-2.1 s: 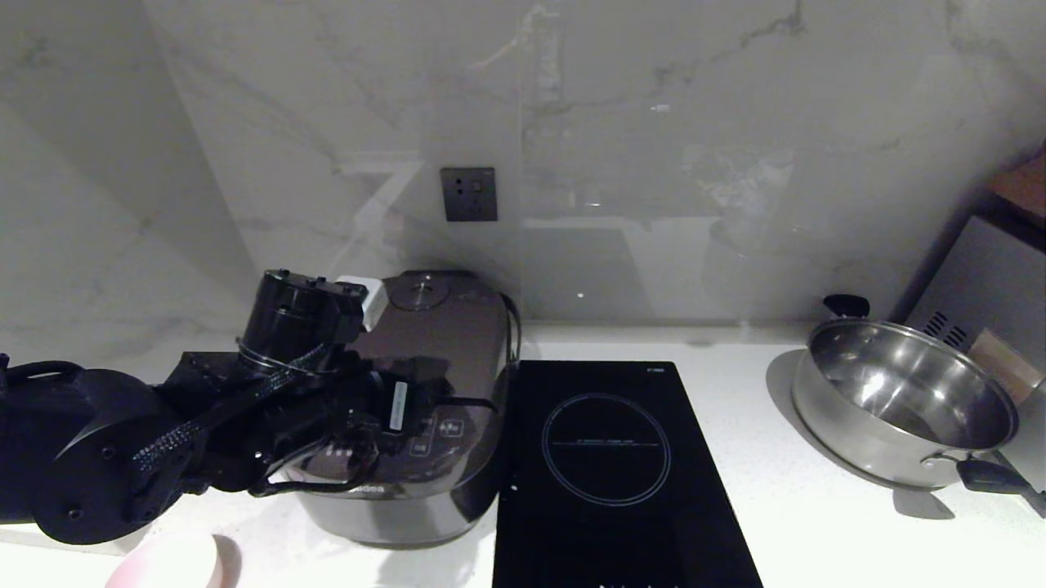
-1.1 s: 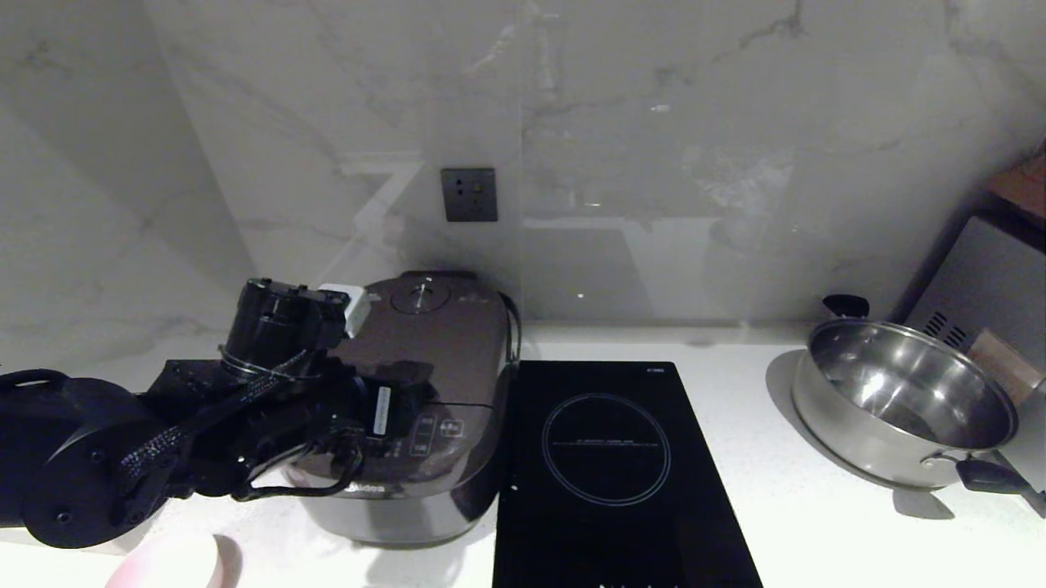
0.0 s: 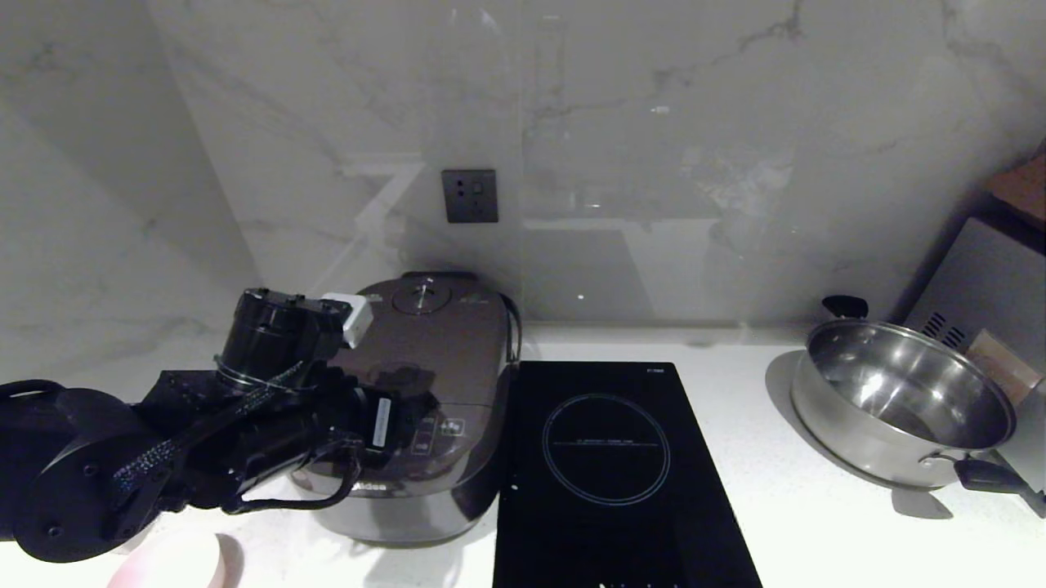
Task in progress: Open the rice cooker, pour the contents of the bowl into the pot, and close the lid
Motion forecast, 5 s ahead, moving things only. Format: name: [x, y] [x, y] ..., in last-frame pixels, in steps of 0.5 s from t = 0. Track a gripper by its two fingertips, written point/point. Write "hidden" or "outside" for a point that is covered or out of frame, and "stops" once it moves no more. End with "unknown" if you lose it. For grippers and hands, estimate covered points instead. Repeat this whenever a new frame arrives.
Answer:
robot's left gripper: [340, 416]/[423, 436] [356, 371]/[439, 379] [348, 345]/[431, 344] [323, 353]/[410, 348] [314, 395]/[375, 389] [287, 393]/[290, 393] [186, 404]/[188, 404] outside outside outside outside

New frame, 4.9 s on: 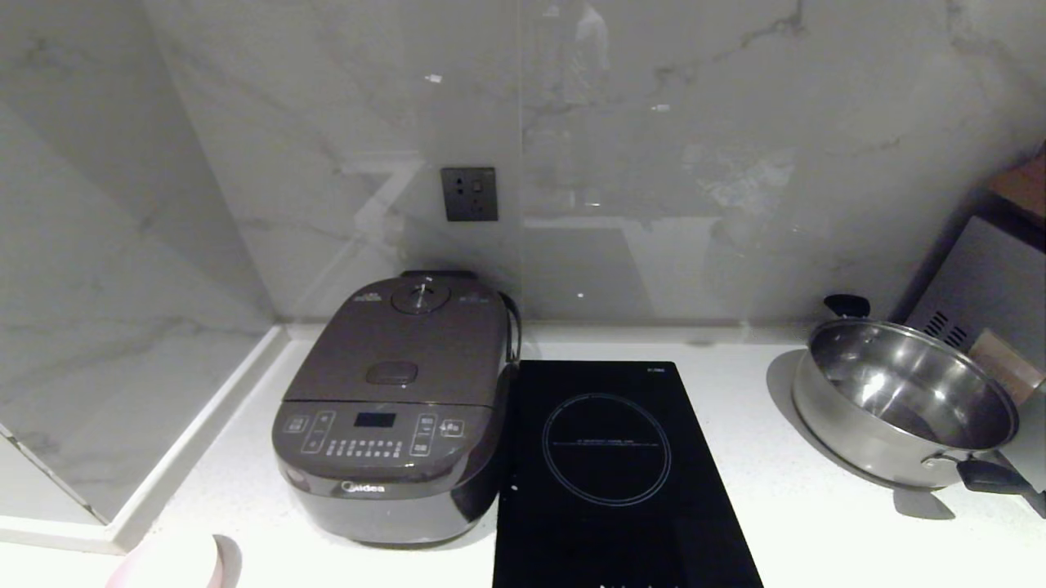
robot's right gripper: outside outside outside outside [837, 266]/[838, 266] [623, 317]/[624, 317] [527, 337]/[529, 337] [446, 380]/[448, 380] [449, 411]/[451, 411] [445, 418]/[446, 417] [439, 418]/[441, 418]

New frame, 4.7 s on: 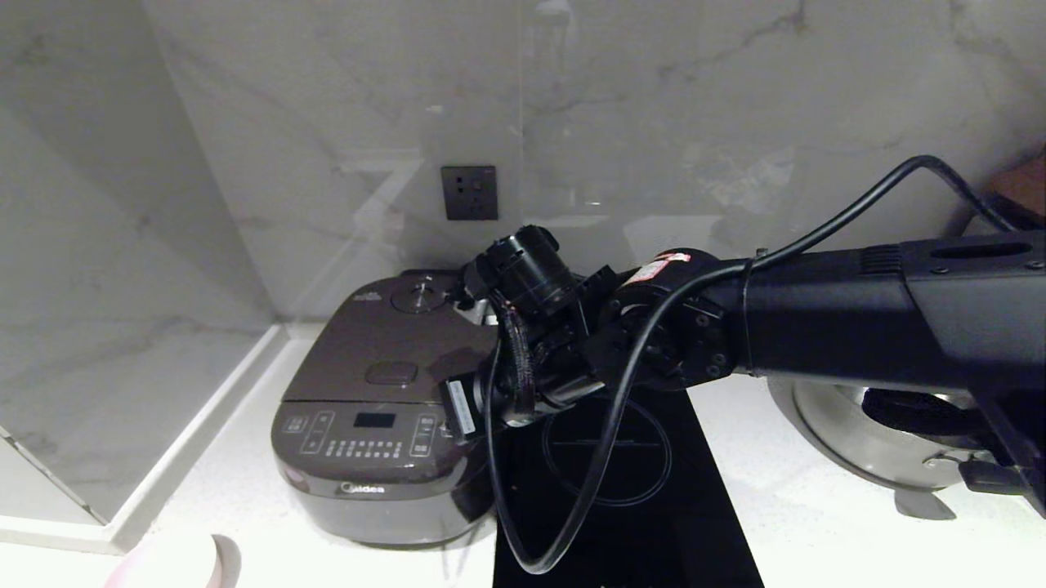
robot's right gripper: [444, 420]/[445, 420] [437, 419]/[439, 419] [438, 429]/[440, 428] [437, 419]/[439, 419] [431, 376]/[433, 376] [502, 276]/[504, 275] [739, 257]/[741, 257] [1040, 250]/[1042, 250] outside outside outside

